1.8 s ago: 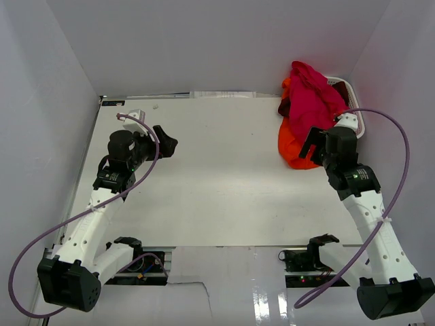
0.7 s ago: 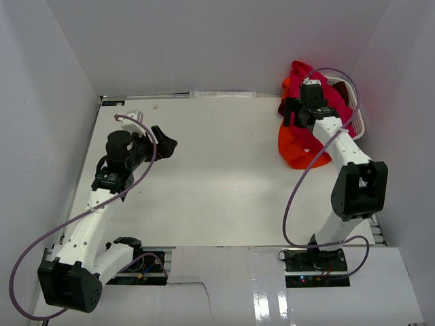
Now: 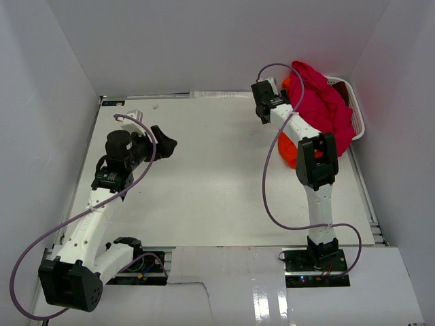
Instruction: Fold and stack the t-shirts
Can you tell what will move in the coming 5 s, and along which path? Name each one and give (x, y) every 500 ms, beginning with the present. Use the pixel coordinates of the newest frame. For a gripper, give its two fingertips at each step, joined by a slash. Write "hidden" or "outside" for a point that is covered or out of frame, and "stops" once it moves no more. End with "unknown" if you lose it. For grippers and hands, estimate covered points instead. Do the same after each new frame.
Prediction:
crimson t-shirt: (319, 110) (319, 110) (319, 110) (319, 110) (266, 118) (216, 135) (201, 188) (202, 187) (203, 192) (209, 194) (212, 192)
robot's right gripper: (275, 118)/(292, 113) (286, 122)/(301, 117) (290, 121)/(301, 117) (299, 118)/(299, 118) (290, 71)/(290, 71) (246, 80)/(246, 80) (242, 155)/(242, 155) (191, 124)/(191, 124) (259, 169)/(259, 169) (260, 177)/(260, 177) (274, 168)/(292, 172)

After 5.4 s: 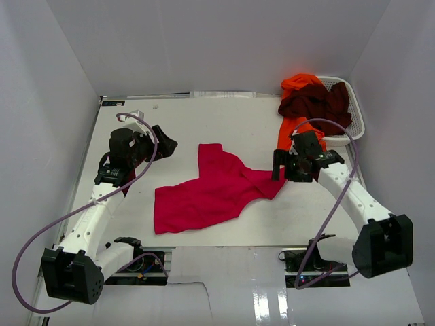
crimson t-shirt: (213, 192) (213, 192) (213, 192) (213, 192) (213, 192) (216, 189) (219, 186) (221, 190) (221, 190) (217, 177) (207, 148)
robot's left gripper: (158, 146)/(176, 142) (158, 146)/(176, 142) (158, 146)/(176, 142) (158, 146)/(176, 142) (158, 146)/(176, 142) (165, 146)/(183, 143) (197, 127)/(211, 125) (201, 146)/(216, 144) (201, 148)/(212, 148) (200, 144)/(200, 144) (127, 120)/(127, 120)
robot's right gripper: (273, 179)/(294, 180) (270, 207)/(287, 211) (267, 199)/(279, 203) (268, 195)/(276, 197) (271, 194)/(271, 194) (266, 135)/(266, 135) (289, 145)/(289, 145) (295, 157)/(295, 157) (294, 159)/(294, 159) (296, 154)/(296, 154) (317, 124)/(317, 124)

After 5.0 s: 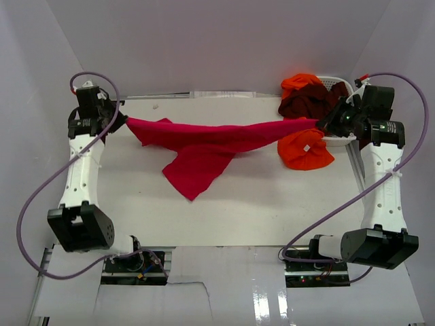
crimson t-shirt: (207, 147) (209, 163) (208, 164) (206, 164) (206, 164) (206, 164) (206, 164) (205, 160) (211, 135) (236, 148) (233, 199)
robot's left gripper: (127, 118)/(127, 118) (140, 173)/(151, 165) (138, 176)/(152, 166) (146, 190)/(158, 178) (147, 200)/(157, 187) (151, 211)/(159, 200) (153, 210)/(157, 204) (153, 178)/(153, 178) (135, 108)/(135, 108) (122, 104)/(122, 104) (73, 130)/(73, 130)
robot's right gripper: (317, 124)/(317, 124) (303, 171)/(303, 171) (306, 163)/(306, 163) (304, 151)/(304, 151) (304, 150)/(304, 150) (304, 151)/(304, 151) (304, 151)/(304, 151) (295, 141)/(295, 141) (285, 79)/(285, 79) (315, 104)/(315, 104) (359, 118)/(359, 118)

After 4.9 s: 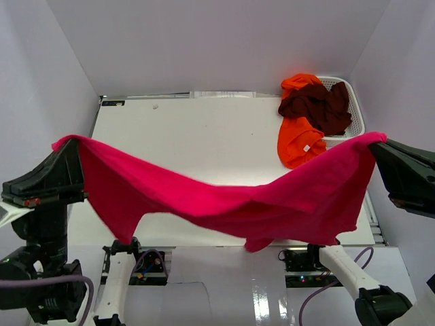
crimson t-shirt: (239, 198) (200, 206) (206, 115) (210, 129) (214, 146) (216, 160) (214, 162) (213, 163) (212, 160) (210, 154) (209, 151)
robot's left gripper: (74, 129)/(74, 129) (131, 119)/(131, 119) (134, 76)/(134, 76) (140, 126)/(140, 126) (142, 181)/(142, 181) (144, 202)/(144, 202) (134, 203)/(134, 203) (134, 202)/(134, 202) (132, 191)/(132, 191) (132, 182)/(132, 182) (132, 171)/(132, 171)
robot's right gripper: (368, 124)/(368, 124) (275, 99)/(275, 99) (266, 60)/(266, 60) (274, 108)/(274, 108) (270, 196)/(270, 196) (281, 226)/(281, 226) (290, 219)/(290, 219) (289, 216)/(289, 216) (285, 191)/(285, 191) (281, 166)/(281, 166) (278, 150)/(278, 150)

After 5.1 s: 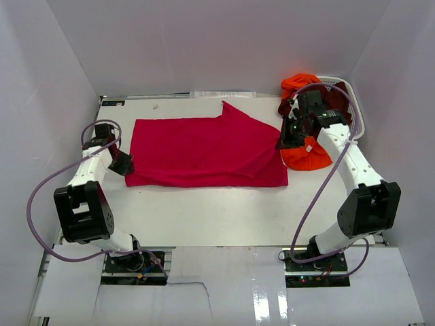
robot's left gripper: (132, 170)/(132, 170) (132, 164)/(132, 164) (134, 162)/(134, 162) (134, 160)/(134, 160) (135, 160)/(135, 160) (130, 158)/(140, 144) (128, 157)/(141, 141) (134, 170)/(147, 155) (137, 170)/(149, 155) (132, 178)/(146, 164) (128, 188)/(144, 174)
robot's right gripper: (277, 147)/(277, 147) (275, 142)/(275, 142) (276, 130)/(276, 130) (275, 124)/(275, 124) (274, 123)/(274, 123) (268, 116)/(278, 118) (267, 136)/(285, 141) (269, 163)/(284, 168) (272, 169)/(284, 172) (272, 181)/(287, 181) (273, 180)/(289, 180)

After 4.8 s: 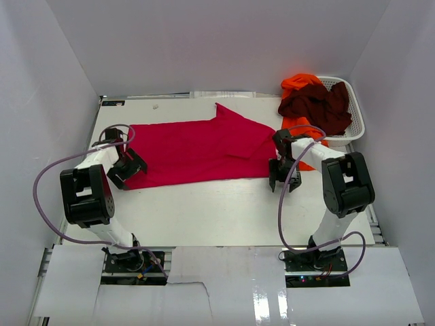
crimson t-shirt: (205, 149) (205, 149) (205, 149) (205, 149) (205, 149) (205, 151) (206, 158) (209, 170) stops
robot's left gripper: (129, 188)/(145, 174) (127, 182)/(143, 169) (126, 179)/(142, 166) (126, 179)/(142, 165) (127, 183)/(143, 170) (129, 185)/(144, 173) (126, 189)/(143, 179) (124, 199)/(142, 188) (129, 175)/(147, 163) (149, 173)/(167, 162) (150, 170)/(167, 159)
robot's right gripper: (274, 190)/(290, 191) (269, 166)/(284, 166) (268, 169)/(279, 169) (271, 169)/(276, 169) (273, 171)/(275, 171) (273, 174)/(274, 174) (275, 184)/(277, 184) (283, 202)/(292, 202) (267, 184)/(282, 181) (252, 186)/(264, 182) (250, 187)/(257, 183)

